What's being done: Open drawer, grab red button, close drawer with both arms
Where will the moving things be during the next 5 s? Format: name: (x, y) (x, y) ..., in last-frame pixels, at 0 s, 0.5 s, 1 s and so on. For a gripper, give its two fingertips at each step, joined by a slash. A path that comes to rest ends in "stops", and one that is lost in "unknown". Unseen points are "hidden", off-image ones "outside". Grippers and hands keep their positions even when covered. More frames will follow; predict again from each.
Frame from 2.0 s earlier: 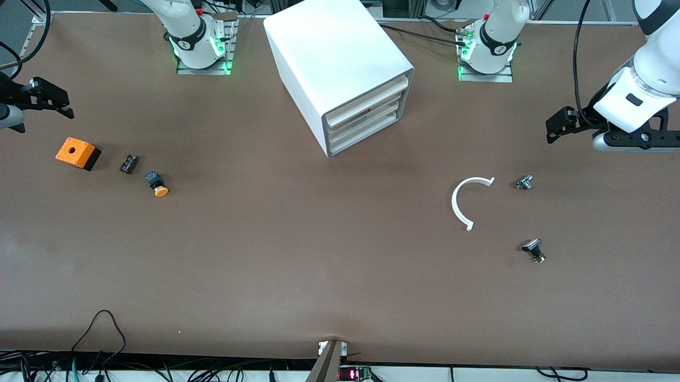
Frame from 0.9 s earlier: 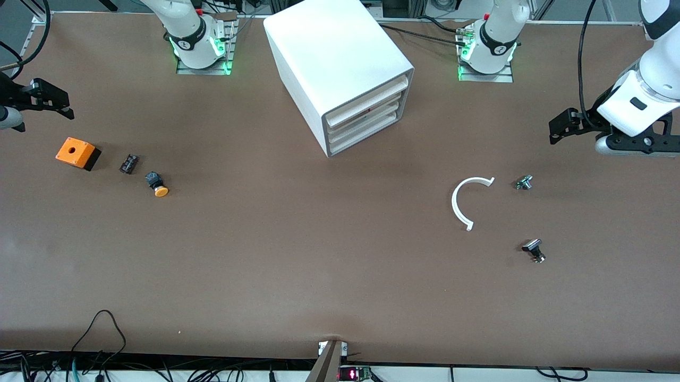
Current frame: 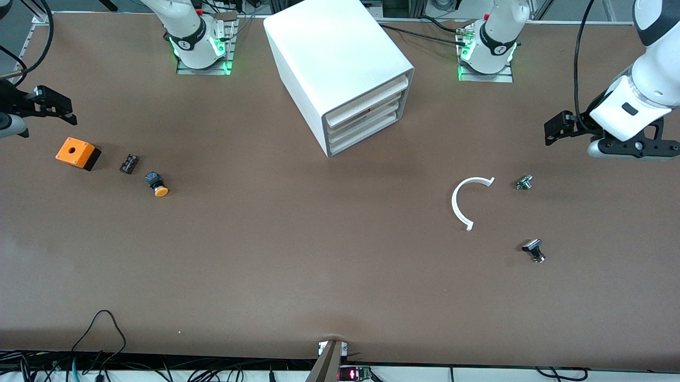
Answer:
robot's left gripper: (547, 141)/(589, 143) (530, 145)/(568, 147) (479, 141)/(509, 146) (427, 131)/(450, 133) (398, 121)/(418, 125) (388, 106)/(406, 115) (382, 97)/(397, 108) (381, 97)/(392, 105) (379, 98)/(390, 106) (374, 97)/(383, 103) (374, 97)/(379, 101)
robot's right gripper: (28, 132)/(72, 121) (45, 154)/(87, 143) (72, 173)/(112, 161) (83, 181)/(122, 168) (92, 186)/(129, 172) (98, 188)/(136, 174) (113, 191)/(150, 174) (138, 191)/(174, 171) (144, 194)/(179, 172) (148, 208)/(180, 182) (169, 208)/(200, 180)

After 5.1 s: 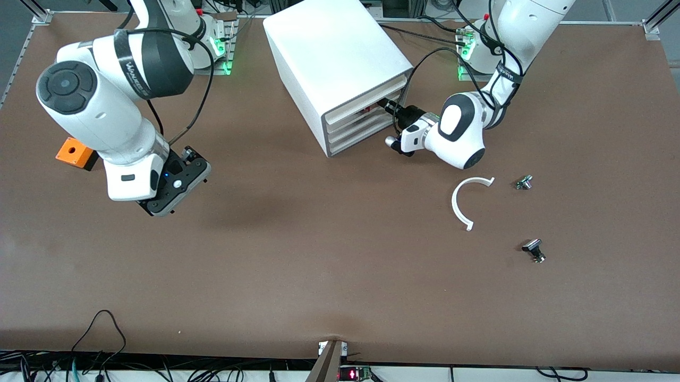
red push button: (360, 109) (363, 116) (377, 142) (386, 156) stops
white drawer: (348, 82) (352, 88) (366, 114) (374, 128) stops
robot's left gripper: (374, 97)/(378, 100) (379, 106)/(382, 108) (395, 133)/(398, 134) (404, 154)/(412, 158) (437, 175)/(454, 181) (493, 158)/(521, 169) (545, 139)/(586, 150) (550, 136)/(591, 144) stops
robot's right gripper: (172, 209)/(202, 181) (190, 211)/(218, 183) (202, 213)/(228, 185) (256, 206)/(274, 175) (319, 185)/(323, 153) (350, 158)/(347, 127) (369, 159)/(364, 130) (374, 165)/(368, 136) (377, 163)/(371, 135) (377, 163)/(372, 141) (378, 159)/(376, 148)

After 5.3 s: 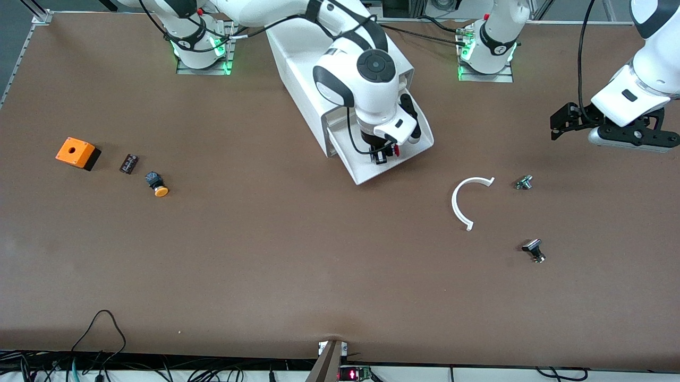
red push button: (385, 152) (354, 164) (316, 193) (273, 214) (230, 222) (219, 214) (223, 204) stops
white drawer: (374, 128) (374, 128) (374, 128) (374, 128) (374, 128) (374, 128) (374, 128) (374, 128) (374, 128) (363, 109) (350, 84)
robot's left gripper: (553, 137)/(595, 142) (554, 137)/(595, 142) (554, 137)/(595, 142) (554, 137)/(596, 142) (547, 144)/(587, 146) (498, 167)/(532, 166) (450, 187)/(481, 183) (407, 190)/(435, 184) (393, 181)/(420, 173) (375, 157)/(401, 149) (360, 132)/(387, 125)
robot's right gripper: (375, 160)/(373, 150) (342, 174)/(344, 163) (303, 195)/(309, 185) (259, 209)/(269, 202) (219, 216)/(229, 212) (211, 206)/(220, 202) (210, 197)/(224, 191) (193, 205)/(223, 195) (188, 199)/(220, 190) (167, 191)/(202, 182) (99, 194)/(139, 188)

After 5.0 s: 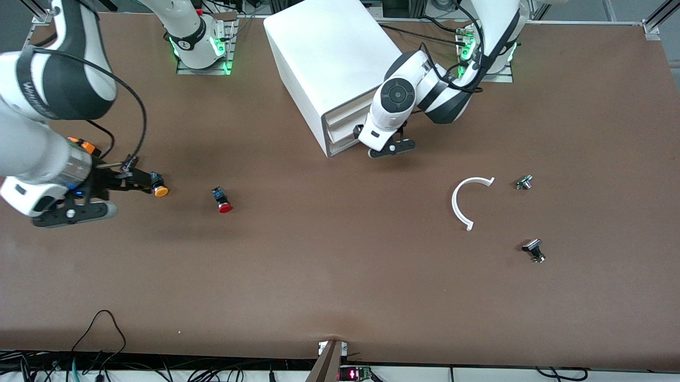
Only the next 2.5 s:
robot's left gripper: (362, 134)/(389, 127) (358, 128)/(384, 122) (396, 163)/(424, 158) (461, 156)/(496, 154) (517, 146)/(558, 147) (537, 141)/(580, 141)
robot's right gripper: (106, 194)/(145, 188) (55, 183)/(99, 176) (50, 181)/(94, 168) (34, 168)/(81, 155) (36, 147)/(81, 134) (42, 136)/(86, 123)

